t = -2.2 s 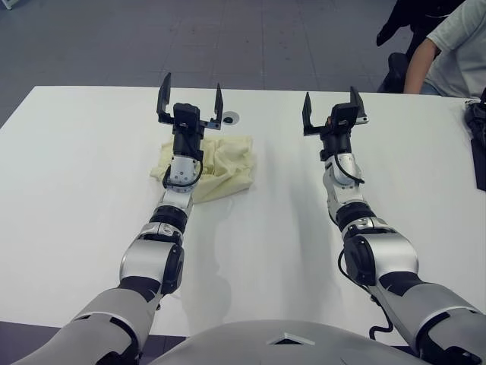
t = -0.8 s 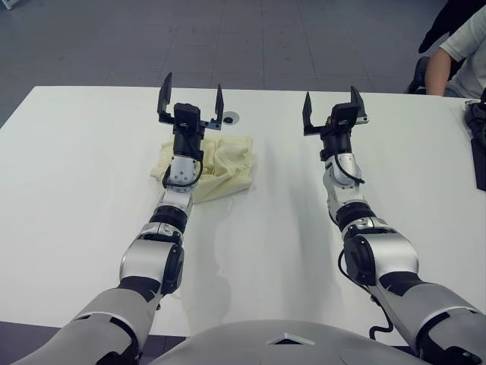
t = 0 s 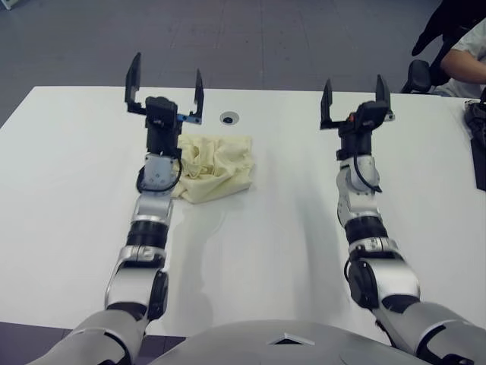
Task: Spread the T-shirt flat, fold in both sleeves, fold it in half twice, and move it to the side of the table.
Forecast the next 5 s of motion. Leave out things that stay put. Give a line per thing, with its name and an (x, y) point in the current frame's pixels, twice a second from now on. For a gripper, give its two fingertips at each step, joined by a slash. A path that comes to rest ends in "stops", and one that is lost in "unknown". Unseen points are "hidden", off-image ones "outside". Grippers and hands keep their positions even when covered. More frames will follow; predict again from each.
pale yellow T-shirt: (207, 167) (207, 167) (216, 187) (225, 207) (235, 227) (235, 227) (235, 227) (234, 228) (231, 232) (227, 246) (227, 246)
left gripper: (140, 52)/(198, 68) (168, 134)/(181, 167) (197, 168)/(207, 205) (226, 203)/(232, 243) (255, 237)/(257, 281) (230, 222)/(235, 256) (215, 219)/(221, 241) (218, 234)/(220, 246) (218, 262)/(215, 271) (208, 323)/(205, 327) (209, 322)/(207, 326)
right gripper: (329, 78)/(379, 74) (330, 119)/(390, 106) (336, 117)/(400, 101) (343, 116)/(410, 96) (350, 114)/(420, 91) (351, 115)/(420, 94) (352, 117)/(421, 96) (332, 129)/(393, 102) (283, 170)/(316, 131) (247, 254)/(234, 208) (235, 267)/(214, 224)

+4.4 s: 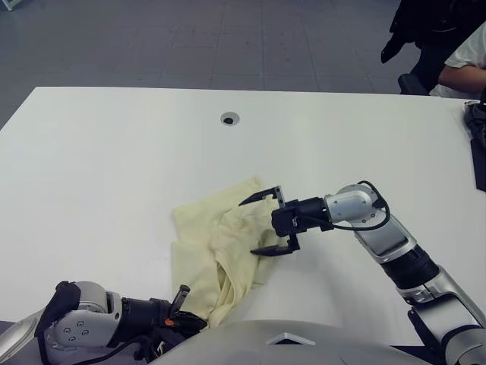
pale yellow T-shirt: (227, 246) (227, 246) (226, 246) (225, 246) (226, 245) (235, 236) (254, 217) (258, 210) (267, 165) (286, 60) (297, 137)
left gripper: (207, 323)/(205, 327) (209, 322)/(206, 327) (209, 321)/(207, 326) (209, 321)/(206, 327) (207, 319)/(205, 325) (209, 298)/(208, 305) (230, 243)/(232, 251) (233, 210)/(234, 219) (222, 161)/(224, 168) outside (237, 140)/(234, 146)
right gripper: (250, 252)/(238, 205) (237, 264)/(218, 221) (226, 274)/(202, 236) (221, 271)/(205, 247) (221, 263)/(215, 254) (242, 236)/(238, 231) (275, 204)/(274, 198) (290, 182)/(289, 176) (305, 122)/(304, 116) outside (347, 108)/(348, 101)

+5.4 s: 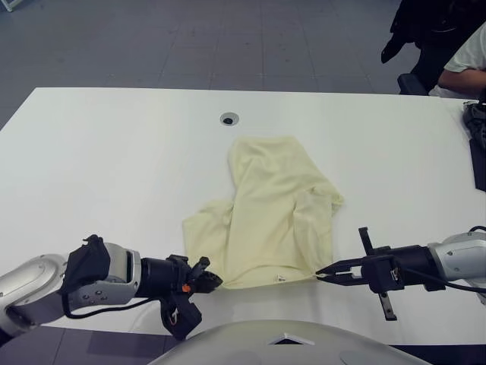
pale yellow T-shirt: (265, 221) (259, 235) (255, 238) (253, 239) (253, 239) (253, 239) (257, 238) (264, 252) (260, 264) stops
left gripper: (223, 281)/(218, 287) (217, 299)/(209, 315) (221, 266)/(212, 297) (215, 197)/(212, 234) (215, 190)/(212, 228) (217, 195)/(213, 232) (203, 194)/(204, 232) (173, 213)/(179, 255) (170, 227)/(172, 270) (200, 198)/(208, 250) (233, 160)/(247, 200)
right gripper: (317, 278)/(315, 273) (324, 288)/(321, 271) (317, 261)/(315, 229) (293, 237)/(297, 200) (292, 225)/(295, 203) (292, 218)/(294, 212) (341, 202)/(343, 197) (373, 278)/(374, 274) (373, 275)/(373, 262) (345, 201)/(360, 175) (323, 208)/(325, 176)

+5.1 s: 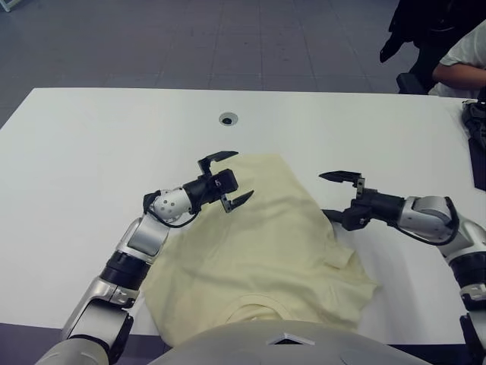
pale yellow T-shirt: (258, 263) (257, 263) (252, 269) (245, 279) (243, 280) (241, 277) (239, 276) (237, 274) stops
left gripper: (239, 153)/(254, 190) (245, 168)/(257, 205) (244, 175)/(252, 213) (243, 179)/(244, 219) (241, 178)/(244, 219) (231, 173)/(238, 212) (220, 168)/(231, 206) (205, 163)/(221, 200) (188, 160)/(209, 195) (182, 162)/(205, 194) (185, 163)/(207, 195)
right gripper: (319, 210)/(318, 176) (304, 194)/(289, 155) (272, 219)/(259, 181) (226, 265)/(222, 237) (233, 264)/(239, 226) (257, 251)/(259, 214) (260, 245)/(253, 219) (259, 243)/(251, 226) (267, 239)/(263, 226) (265, 237)/(260, 221) (248, 243)/(240, 224)

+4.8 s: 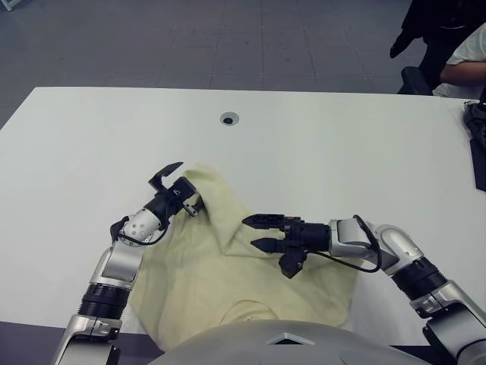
pale yellow T-shirt: (236, 272) (236, 272) (236, 272) (236, 272) (236, 271) (237, 271) (238, 270) (238, 270) (242, 266) stops
left gripper: (184, 162)/(206, 195) (186, 163)/(208, 196) (188, 165)/(211, 198) (190, 165)/(213, 198) (193, 166)/(215, 198) (193, 166)/(215, 198) (193, 166)/(215, 198) (193, 166)/(216, 198) (192, 166)/(217, 194) (192, 166)/(218, 193) (196, 169)/(218, 200)
right gripper: (250, 243)/(241, 221) (246, 243)/(239, 228) (242, 243)/(236, 234) (239, 242)/(235, 236) (236, 240)/(235, 237) (239, 238)/(237, 235) (242, 236)/(240, 233) (245, 233)/(243, 230) (280, 191)/(279, 188) (306, 172)/(305, 169) (311, 207)/(310, 202)

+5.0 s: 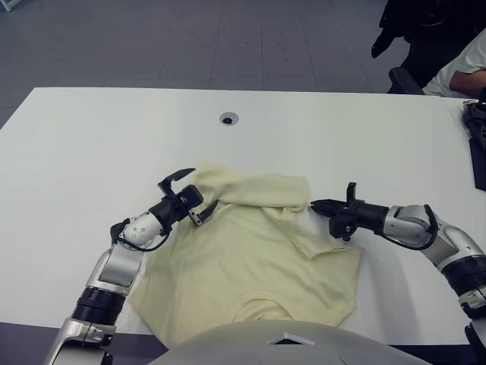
pale yellow T-shirt: (244, 264) (244, 264) (244, 263) (271, 244) (278, 240) (282, 247) (283, 250) (282, 248) (283, 240) (286, 230) (288, 230)
left gripper: (196, 169)/(218, 200) (182, 141)/(209, 174) (190, 123)/(214, 160) (220, 136)/(237, 174) (214, 162)/(229, 199) (221, 192)/(232, 229) (212, 187)/(225, 223) (211, 177)/(225, 214) (190, 152)/(216, 187) (160, 143)/(202, 169) (153, 223)/(193, 219)
right gripper: (311, 207)/(310, 202) (315, 173)/(318, 151) (292, 176)/(291, 143) (299, 131)/(311, 95) (309, 151)/(333, 112) (319, 214)/(327, 175) (328, 248)/(329, 207) (322, 216)/(330, 178) (319, 188)/(333, 151) (331, 152)/(362, 117) (384, 78)/(462, 55)

